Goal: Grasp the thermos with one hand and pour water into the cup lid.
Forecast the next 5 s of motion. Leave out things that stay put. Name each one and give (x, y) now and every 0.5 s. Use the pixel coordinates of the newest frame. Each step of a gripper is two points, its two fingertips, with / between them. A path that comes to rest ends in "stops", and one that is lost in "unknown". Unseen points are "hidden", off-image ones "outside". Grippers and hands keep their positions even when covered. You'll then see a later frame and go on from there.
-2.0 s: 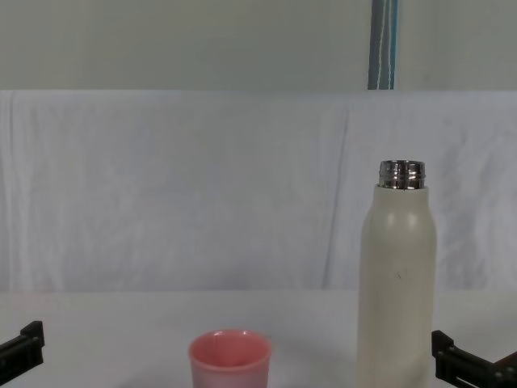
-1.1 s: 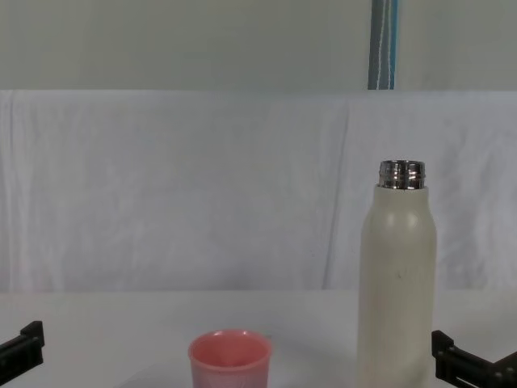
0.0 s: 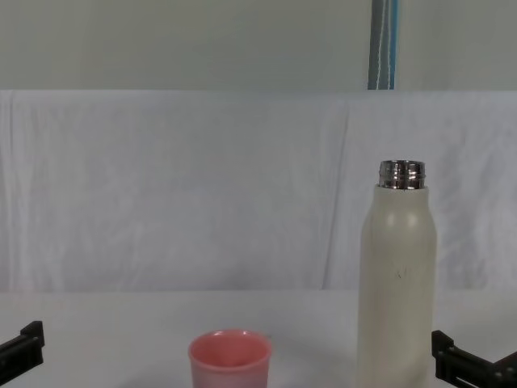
robot's right gripper: (434, 332)/outside (434, 332)/outside (434, 332)/outside (434, 332)/outside (431, 331)/(514, 318) (419, 315)/(496, 307) (409, 296)/(479, 296) (401, 289)/(468, 291) (382, 290)/(447, 291) (373, 307)/(437, 304) (366, 311)/(429, 307)

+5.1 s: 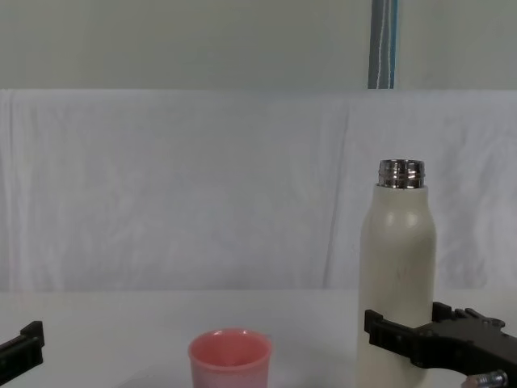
cream thermos bottle: (397, 284) (397, 284) (398, 283) (396, 283) (393, 282) (393, 282) (392, 277) (394, 265) (412, 229) (426, 208) (425, 220)
robot's right gripper: (365, 312)/(428, 307) (362, 314)/(424, 310) (360, 316)/(421, 312) (353, 310)/(413, 307) (348, 308)/(408, 305) (349, 308)/(406, 306) (349, 309)/(406, 306) (348, 289)/(406, 284) (365, 258)/(424, 251) (378, 239)/(438, 231) (381, 253)/(442, 237)

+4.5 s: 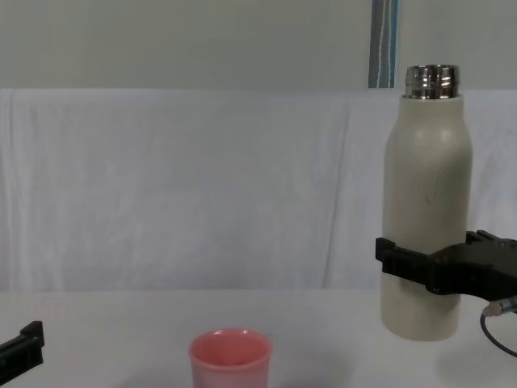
cream thermos bottle: (426, 208) (425, 220) (425, 231) (417, 241) (407, 255) (399, 272) (390, 288) (380, 305) (370, 299) (362, 297) (358, 290)
robot's right gripper: (378, 239)/(438, 231) (381, 253)/(442, 237) (383, 269)/(443, 241) (382, 283)/(442, 244) (380, 294)/(436, 246) (379, 308)/(431, 253) (376, 333)/(422, 274) (371, 334)/(410, 271) (368, 333)/(403, 267) (367, 330)/(398, 263) (364, 322)/(393, 255)

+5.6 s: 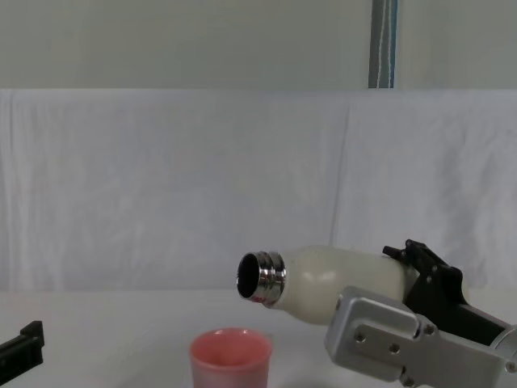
cream thermos bottle: (351, 288) (347, 291) (344, 298) (341, 300) (341, 297) (342, 296) stops
robot's right gripper: (359, 318)/(385, 251) (356, 321)/(379, 253) (356, 324)/(376, 255) (354, 324)/(372, 255) (354, 321)/(371, 252) (355, 318)/(372, 250) stops

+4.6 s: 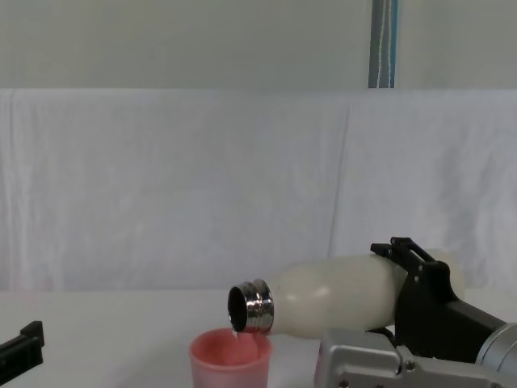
cream thermos bottle: (345, 294) (345, 294) (345, 294) (345, 293) (345, 292) (345, 287) (345, 276) (347, 264) (349, 268) (353, 270) (353, 270)
robot's right gripper: (358, 316)/(373, 247) (358, 316)/(372, 247) (358, 314)/(373, 245) (358, 313)/(373, 244) (358, 312)/(372, 244) (358, 310)/(372, 242) (357, 296)/(372, 228) (358, 285)/(373, 218) (361, 289)/(376, 221) (365, 291)/(380, 223) (365, 291)/(380, 223)

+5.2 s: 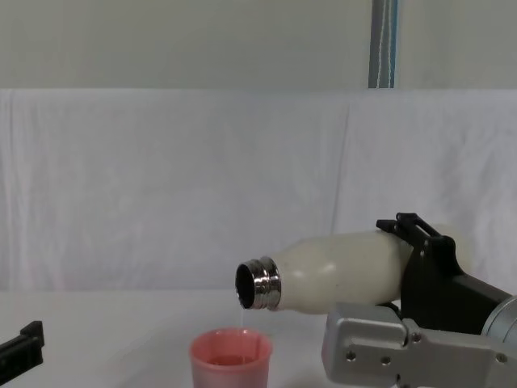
cream thermos bottle: (352, 271) (351, 273) (351, 276) (351, 273) (355, 258) (370, 234) (422, 217) (447, 232) (449, 255) (435, 264) (422, 271)
robot's right gripper: (364, 291)/(379, 224) (364, 294)/(378, 226) (364, 296)/(378, 228) (363, 296)/(378, 227) (358, 292)/(383, 224) (360, 273)/(405, 216) (384, 252)/(443, 226) (401, 260)/(462, 253) (403, 282)/(464, 278) (390, 288)/(449, 283) (380, 294)/(437, 288)

